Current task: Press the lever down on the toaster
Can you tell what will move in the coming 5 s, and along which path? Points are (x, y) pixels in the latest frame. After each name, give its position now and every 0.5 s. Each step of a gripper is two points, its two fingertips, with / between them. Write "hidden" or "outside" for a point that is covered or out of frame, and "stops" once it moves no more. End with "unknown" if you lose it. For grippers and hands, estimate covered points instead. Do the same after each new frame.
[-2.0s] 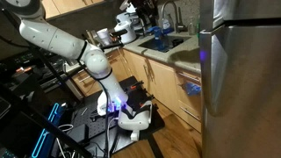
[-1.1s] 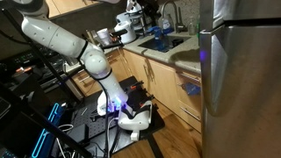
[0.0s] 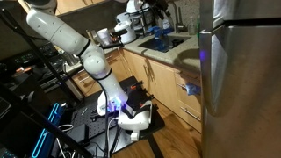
gripper: (169, 16)/(164, 19) (180, 14)/(174, 17) (181, 14)/(174, 17) (187, 14)/(180, 18) (189, 16)/(186, 18) (196, 19)/(195, 19) (196, 15)/(196, 15) (196, 16)/(196, 16) (196, 20)/(196, 20) (198, 24)/(198, 24) (200, 25)/(200, 25)

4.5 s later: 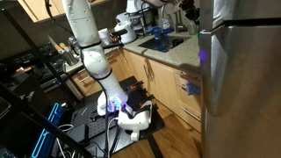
gripper: (198, 24)/(198, 24) (200, 25)/(200, 25) (201, 27)/(201, 27) (201, 28)/(201, 28) (201, 28)/(201, 28) (202, 29)/(202, 29) (203, 28)/(203, 28) (205, 30)/(205, 30) (205, 30)/(205, 30) (205, 31)/(205, 31) (204, 37)/(204, 37)

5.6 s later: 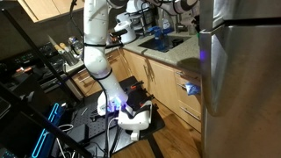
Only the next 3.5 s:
gripper: (204, 39)/(204, 39) (204, 39)/(204, 39) (204, 39)/(204, 39) (205, 37)/(203, 36) (202, 34)/(201, 34) (199, 33)/(199, 33) (196, 34)/(196, 34) (192, 37)/(192, 37)

